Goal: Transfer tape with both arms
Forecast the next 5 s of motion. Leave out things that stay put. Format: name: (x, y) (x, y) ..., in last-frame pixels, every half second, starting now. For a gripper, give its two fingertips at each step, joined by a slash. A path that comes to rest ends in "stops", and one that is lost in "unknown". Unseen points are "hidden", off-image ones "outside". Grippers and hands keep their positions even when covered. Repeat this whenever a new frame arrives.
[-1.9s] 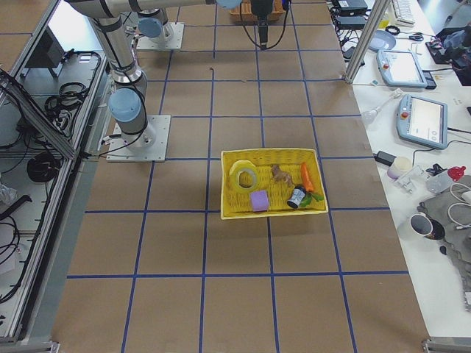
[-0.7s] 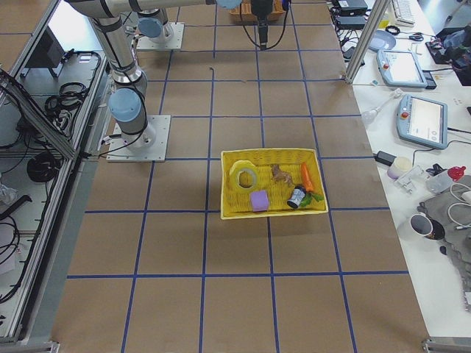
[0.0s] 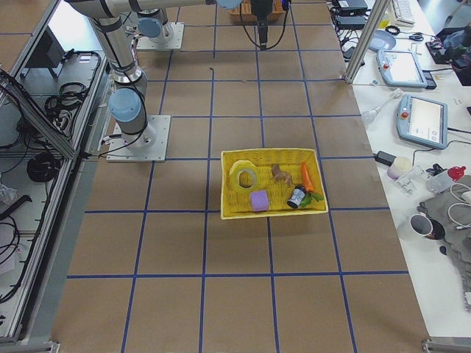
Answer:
yellow tape roll: (244, 178) (244, 178) (244, 178) (244, 178) (244, 178) (244, 178) (244, 178) (247, 177) (249, 176) (253, 169) (258, 129)
robot's right gripper: (262, 36)/(263, 50) (263, 36)/(264, 50) (263, 36)/(264, 50) (267, 44)/(267, 59) (263, 75)/(267, 94) (263, 125)/(274, 146) (254, 153)/(265, 173) (238, 161)/(247, 178) (240, 169)/(242, 173) (248, 156)/(250, 161) (257, 118)/(259, 122)

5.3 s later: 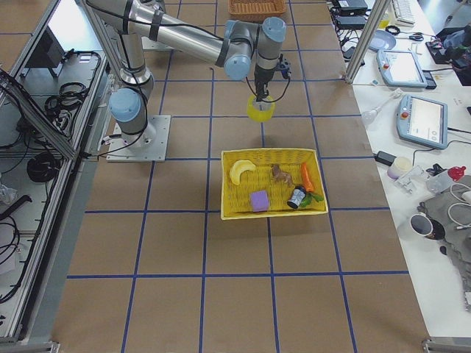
yellow tape roll: (261, 109) (248, 96) (236, 82) (230, 76) (230, 77) (230, 77) (230, 77) (230, 77) (230, 77) (234, 72) (239, 64)
robot's left gripper: outside outside outside outside outside outside/(251, 4) (243, 28)/(244, 38) (231, 51)/(232, 62) (233, 60)/(235, 71) (231, 67)/(232, 75) (234, 67)/(234, 70)
robot's right gripper: (257, 97)/(258, 101) (245, 69)/(244, 72) (236, 64)/(235, 66) (232, 68)/(230, 72) (243, 53)/(239, 64) (259, 44)/(257, 56) (263, 38)/(264, 52) stops

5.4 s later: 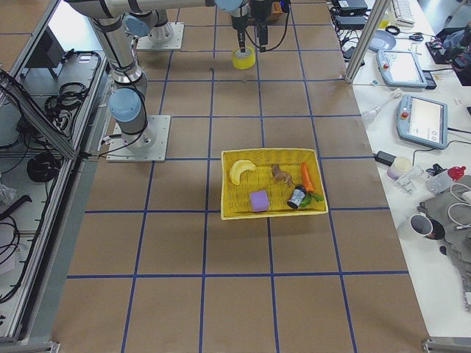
robot's left gripper: (243, 50)/(243, 53) (253, 11)/(253, 13) outside outside outside outside outside outside outside outside outside

